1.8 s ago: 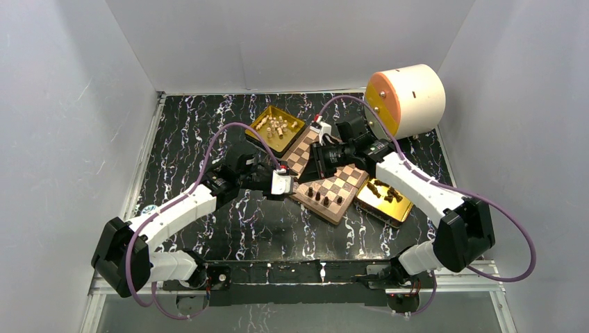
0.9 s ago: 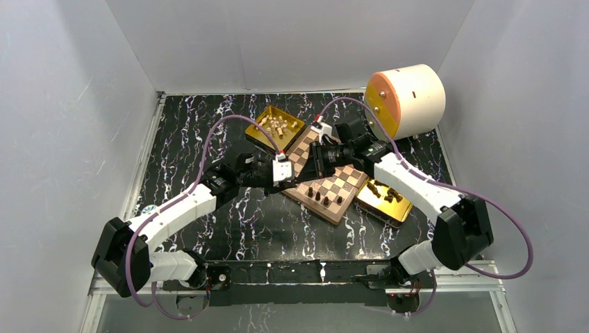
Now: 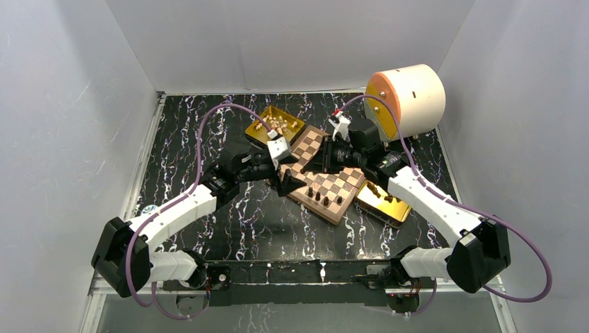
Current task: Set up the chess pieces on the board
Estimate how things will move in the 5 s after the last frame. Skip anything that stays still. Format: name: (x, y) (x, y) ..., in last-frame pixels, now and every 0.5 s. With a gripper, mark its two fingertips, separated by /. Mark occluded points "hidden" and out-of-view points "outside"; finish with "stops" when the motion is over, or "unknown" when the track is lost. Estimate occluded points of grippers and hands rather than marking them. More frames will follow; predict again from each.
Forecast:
dark chess pawn: (302, 172) (322, 172) (329, 183) (329, 190) (331, 194) stops
robot's left gripper: (299, 162)/(307, 183) (275, 159)/(291, 175) (239, 159)/(264, 166) (224, 163)/(251, 167) stops
robot's right gripper: (305, 167)/(306, 167) (323, 168)/(325, 168) (331, 178)/(333, 178) (331, 187)/(333, 187) (332, 190)/(334, 190) (331, 191)/(334, 191) (331, 192)/(333, 192) (331, 193)/(335, 193) (329, 192)/(335, 192) (319, 171)/(325, 171) (311, 169)/(316, 167)

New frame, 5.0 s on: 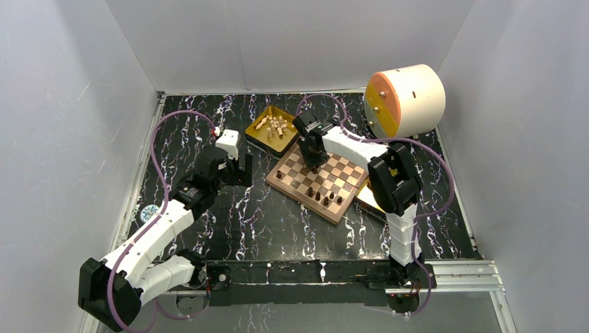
dark chess pawn: (314, 170) (313, 168) (312, 166) (308, 162) (302, 156) (296, 151) (296, 158) (297, 170) (298, 175) (294, 173) (294, 180)
robot's left gripper: (225, 164)/(252, 169) (228, 165)/(252, 170) (236, 166)/(255, 169) (261, 163)/(276, 162) (283, 153)/(294, 150) (290, 153)/(297, 151) (294, 158)/(297, 159) (296, 171)/(297, 175) (297, 175)/(298, 178) (292, 172)/(294, 175) (294, 178)/(295, 182)
robot's right gripper: (310, 168)/(316, 166) (312, 167)/(314, 166) (311, 165)/(313, 164) (305, 149)/(307, 149) (294, 146)/(295, 147) (291, 146)/(293, 146) (292, 153)/(294, 153) (296, 169)/(298, 169) (298, 173)/(299, 173) (297, 180)/(299, 180) (295, 180)/(300, 180)

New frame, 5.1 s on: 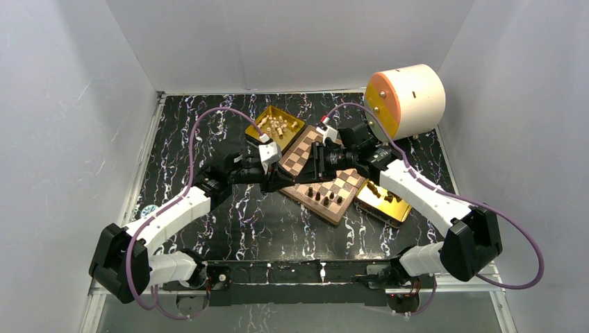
dark chess pawn: (294, 181) (294, 179) (295, 179) (317, 176) (323, 181) (321, 187) stops
robot's left gripper: (294, 179)/(295, 183) (296, 181)/(296, 185) (286, 169)/(296, 192) (255, 164)/(276, 172) (237, 162)/(260, 166) (230, 166)/(255, 171) stops
robot's right gripper: (295, 180)/(299, 181) (292, 178)/(294, 179) (297, 175)/(299, 175) (320, 169)/(322, 169) (323, 179)/(325, 179) (322, 183)/(324, 183) (321, 185)/(324, 185) stops

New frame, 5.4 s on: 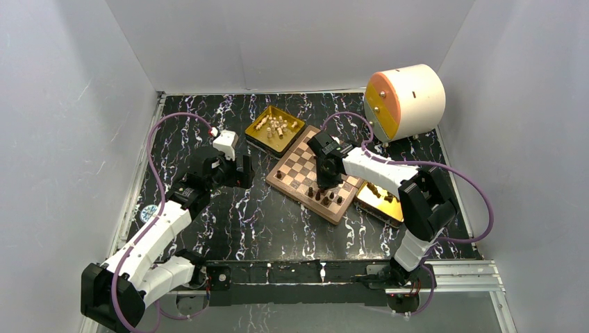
robot's left gripper: (230, 166)/(255, 172) (230, 167)/(255, 172) (230, 168)/(255, 173) (230, 168)/(255, 174) (230, 168)/(255, 174) (233, 163)/(259, 166) (241, 168)/(263, 172) stops
robot's right gripper: (322, 188)/(325, 188) (322, 188)/(325, 188) (323, 188)/(325, 188) (322, 188)/(325, 188) (319, 184)/(325, 184) (325, 171)/(332, 171) (363, 171)/(368, 172) (381, 175)/(384, 176) (376, 175)/(380, 177) (374, 171)/(378, 173) (374, 170)/(377, 172)

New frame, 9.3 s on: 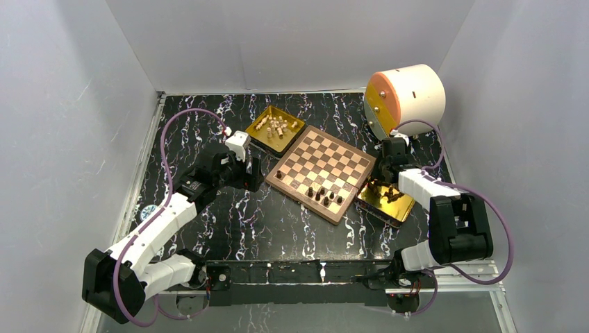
dark chess piece: (378, 183) (376, 176) (374, 169) (366, 163) hidden hidden hidden hidden (314, 188) stops
robot's right gripper: (373, 172)/(377, 173) (375, 172)/(377, 172) (379, 170)/(381, 170) (367, 155)/(369, 156) (324, 164)/(326, 164) (309, 174)/(311, 174) (312, 178)/(314, 177) (313, 179)/(315, 179) stops

